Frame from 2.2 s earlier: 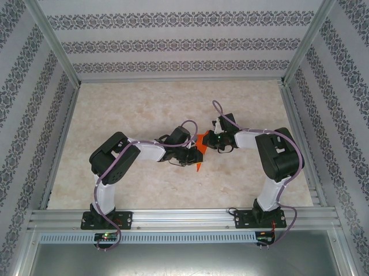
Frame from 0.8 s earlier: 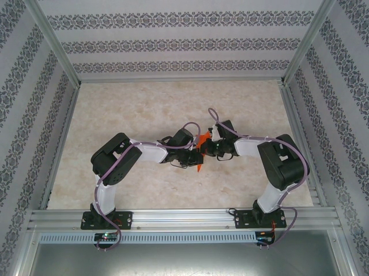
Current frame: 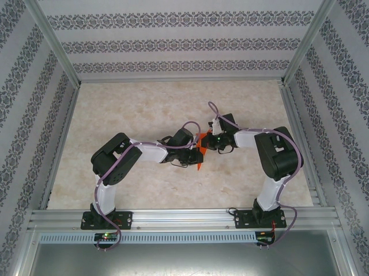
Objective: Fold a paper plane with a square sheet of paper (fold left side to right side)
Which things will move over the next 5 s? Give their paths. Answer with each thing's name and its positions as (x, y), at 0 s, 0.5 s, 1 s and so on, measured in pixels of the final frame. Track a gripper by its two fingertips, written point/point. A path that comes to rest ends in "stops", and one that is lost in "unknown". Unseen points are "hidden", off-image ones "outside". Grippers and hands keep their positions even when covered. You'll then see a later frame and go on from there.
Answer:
robot's right gripper: (202, 145)/(202, 145) (207, 135)/(207, 135) (208, 131)/(208, 131) (217, 124)/(217, 124) (200, 146)/(200, 146) stops

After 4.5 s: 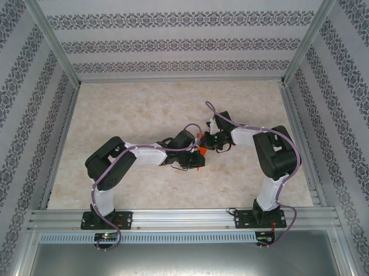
orange folded paper plane: (202, 148) (202, 148) (202, 148) (204, 148) (203, 148) (203, 148) (201, 149) (205, 151) (198, 149) (188, 145) (179, 142)
robot's left gripper: (203, 165)/(205, 165) (201, 167)/(203, 167) (199, 169)/(201, 168) (195, 171)/(197, 170) (173, 150)/(184, 150) (165, 146)/(178, 146) (158, 145)/(172, 145) (151, 142)/(166, 142) (151, 143)/(166, 143) (152, 144)/(167, 144) (146, 140)/(162, 140)
robot's right gripper: (201, 146)/(201, 146) (201, 146)/(201, 146) (201, 146)/(201, 146) (201, 144)/(204, 145) (207, 139)/(219, 140) (203, 152)/(211, 153) (201, 147)/(201, 147) (208, 157)/(212, 158) (216, 153)/(225, 155) (210, 151)/(215, 152) (188, 140)/(188, 140)

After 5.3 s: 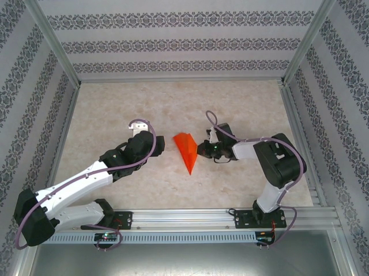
orange folded paper plane: (187, 151) (193, 150) (192, 150) (191, 150) (192, 134) (197, 111) (198, 115) stops
robot's left gripper: (143, 139)/(159, 139) (144, 140)/(161, 140) (144, 140)/(161, 139) (143, 140)/(160, 139) (140, 140)/(158, 140) (140, 141)/(158, 142) (141, 143)/(159, 144) (143, 142)/(161, 143) (136, 138)/(156, 137) (109, 131)/(129, 124) (103, 129)/(123, 126)
robot's right gripper: (197, 152)/(197, 152) (203, 146)/(211, 147) (190, 158)/(201, 157) (189, 158)/(196, 158) (193, 139)/(193, 139) (199, 117)/(199, 117) (199, 124)/(200, 124) (196, 125)/(201, 125) (200, 122)/(213, 120) (238, 133)/(259, 135) (245, 133)/(265, 136)

